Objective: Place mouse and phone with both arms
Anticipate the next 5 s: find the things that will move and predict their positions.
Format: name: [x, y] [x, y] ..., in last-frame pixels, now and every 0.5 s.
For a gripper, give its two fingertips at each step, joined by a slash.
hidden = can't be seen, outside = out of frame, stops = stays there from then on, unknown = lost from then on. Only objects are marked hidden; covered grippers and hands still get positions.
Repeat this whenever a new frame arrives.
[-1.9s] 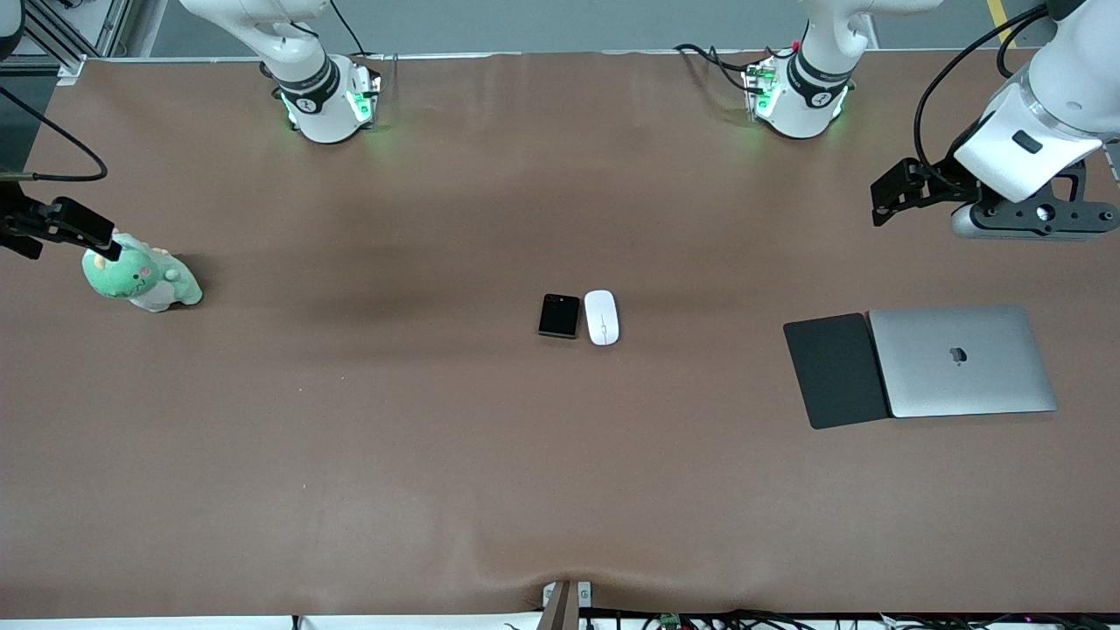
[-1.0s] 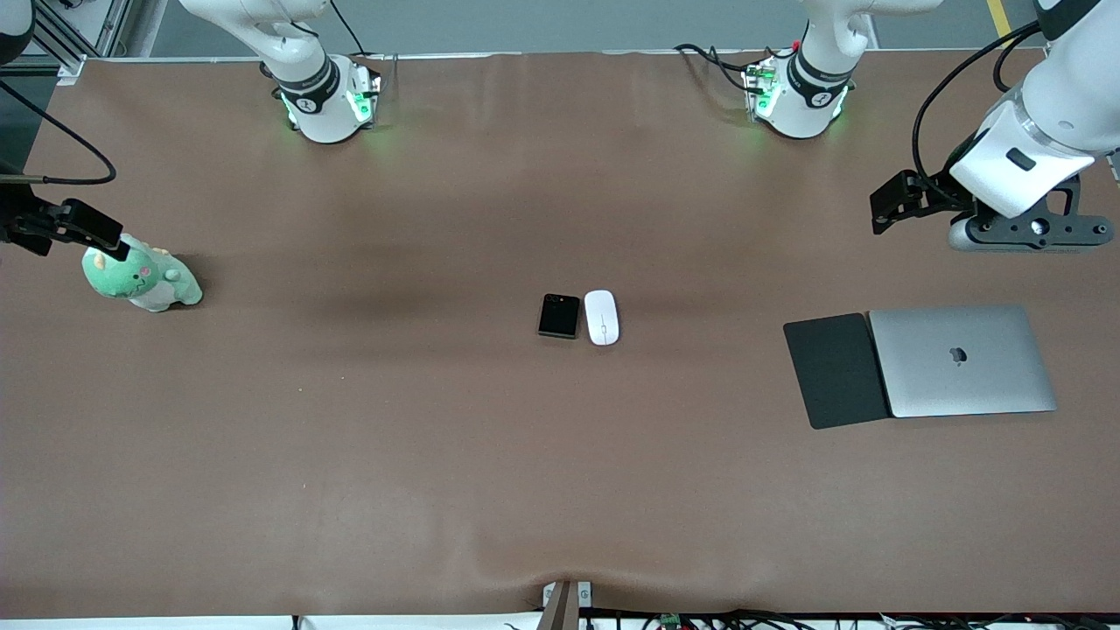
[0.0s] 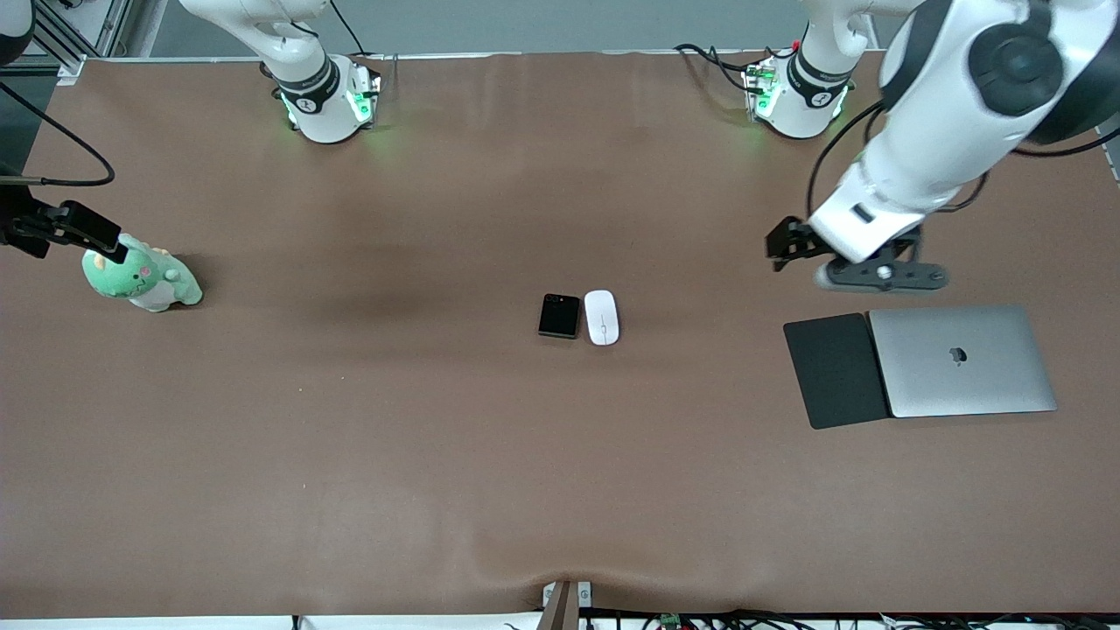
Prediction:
white computer mouse: [602, 317] [602, 317] [602, 317] [602, 317] hidden hidden hidden hidden hidden hidden [791, 347]
robot's left gripper: [780, 266]/[845, 269] [689, 304]/[746, 305] [630, 319]/[681, 318] [597, 319]/[644, 315] [584, 324]/[629, 318] [581, 324]/[625, 318] [582, 323]/[624, 317] [589, 325]/[617, 321] [618, 333]/[646, 328] [705, 341]/[735, 337] [785, 353]/[816, 353]
robot's right gripper: [50, 252]/[122, 257] [53, 254]/[125, 259] [56, 255]/[128, 260] [60, 258]/[131, 262] [68, 261]/[138, 265] [86, 264]/[156, 266] [163, 271]/[231, 268] [289, 283]/[351, 279] [354, 309]/[410, 302] [453, 320]/[503, 316] [519, 311]/[564, 309]

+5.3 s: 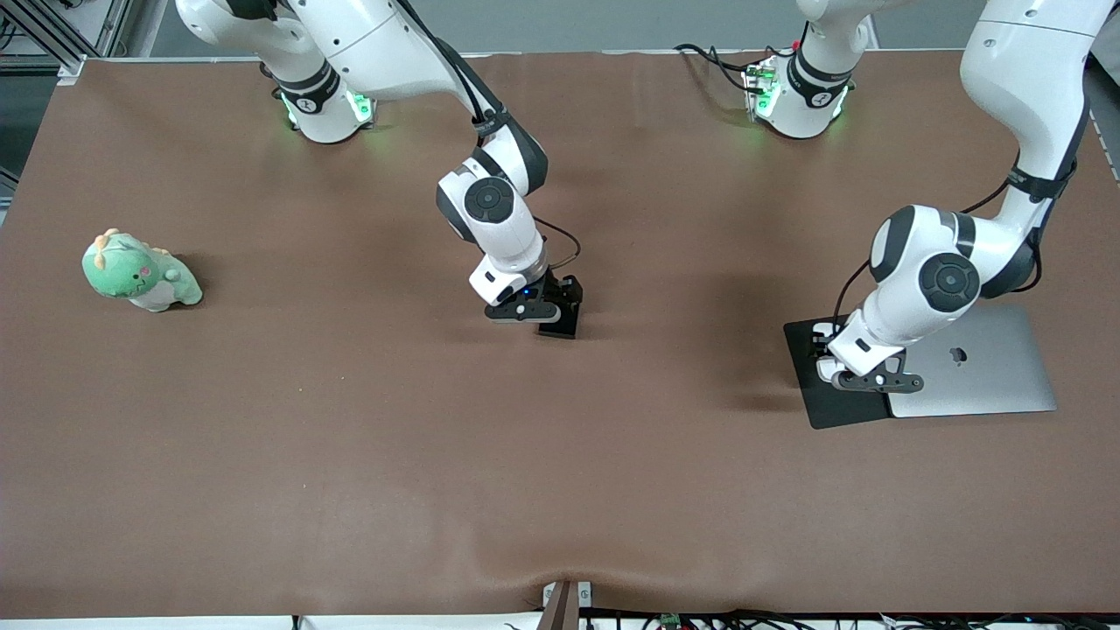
small black phone: [558, 315] [558, 315] [558, 315] [558, 315] [558, 315] [557, 321] [479, 335] [388, 351] [302, 359] [225, 350] [214, 329]
robot's left gripper: [816, 357]/[847, 359] [828, 367]/[858, 369] [819, 365]/[848, 367] [812, 367]/[848, 370] [819, 374]/[866, 379] [834, 363]/[892, 367] [863, 274]/[936, 276] [896, 242]/[974, 246] [909, 215]/[988, 218] [900, 213]/[976, 219] [880, 206]/[953, 213]
robot's right gripper: [526, 309]/[570, 308] [536, 310]/[580, 308] [540, 309]/[583, 307] [542, 315]/[585, 313] [539, 319]/[582, 316] [538, 322]/[575, 321] [469, 350]/[511, 356] [369, 358]/[415, 360] [268, 364]/[312, 361] [199, 355]/[240, 348] [182, 327]/[220, 320]

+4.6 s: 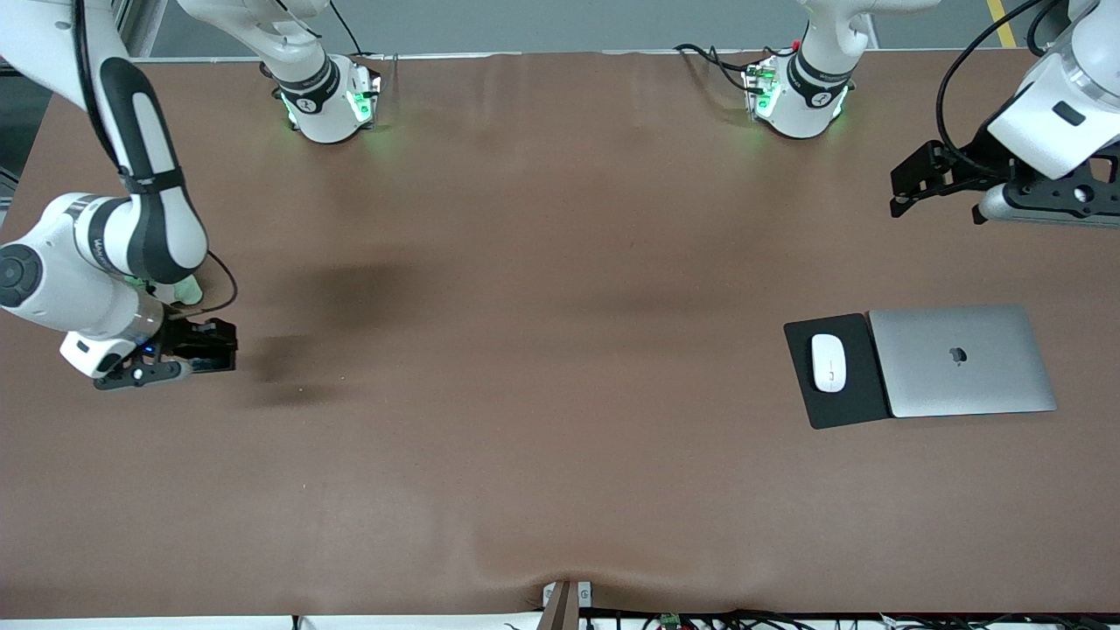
small black phone: [213, 348] [214, 326] [215, 304] [225, 298] [227, 297] [231, 297] [236, 297] [242, 297] stops
robot's left gripper: [895, 212]/[971, 218] [879, 206]/[953, 213] [883, 207]/[956, 214] [897, 210]/[971, 215] [905, 213]/[980, 217] [916, 216]/[991, 219] stops
robot's right gripper: [190, 353]/[232, 346] [186, 324]/[223, 317] [196, 307]/[231, 300] [208, 300]/[241, 295] [210, 299]/[243, 294] [213, 300]/[245, 296] [217, 298]/[252, 294] [227, 299]/[265, 293] [197, 312]/[242, 302] [151, 317]/[210, 310] [108, 276]/[180, 276]

